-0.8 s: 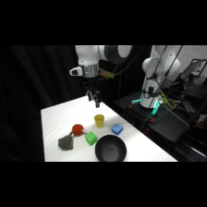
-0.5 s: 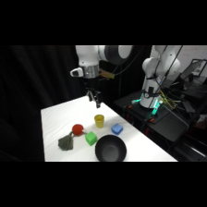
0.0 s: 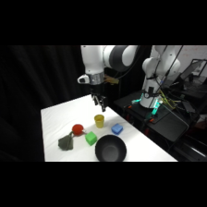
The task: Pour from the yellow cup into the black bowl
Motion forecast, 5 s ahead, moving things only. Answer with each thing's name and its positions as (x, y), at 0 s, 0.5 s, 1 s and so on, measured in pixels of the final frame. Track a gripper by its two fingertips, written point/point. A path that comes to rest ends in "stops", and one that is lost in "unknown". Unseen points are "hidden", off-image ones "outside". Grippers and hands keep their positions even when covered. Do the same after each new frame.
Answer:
yellow cup: (99, 121) (99, 121) (99, 121) (99, 121) (99, 121) (98, 122) (101, 118) (107, 115) (124, 129) (130, 142) (133, 140)
gripper: (96, 105)/(103, 111) (103, 111)/(110, 118) (103, 118)/(110, 125) (99, 118)/(105, 126) (100, 123)/(102, 126) (100, 123)/(100, 124) (103, 118)/(104, 119) (109, 115)/(110, 116) (133, 131)/(134, 131) (140, 144)/(141, 144) (135, 137)/(136, 137)

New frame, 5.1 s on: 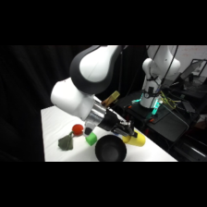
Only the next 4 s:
yellow cup: (134, 138) (132, 137) (117, 126) (101, 115) (92, 111) (92, 116) (93, 120) stops
gripper: (135, 135)/(136, 135) (133, 135)/(134, 135) (117, 124)/(118, 124) (104, 112)/(104, 112) (93, 109)/(93, 109) (93, 115)/(93, 116) (94, 120)/(94, 121) (94, 121)/(94, 122) (95, 116)/(98, 123)

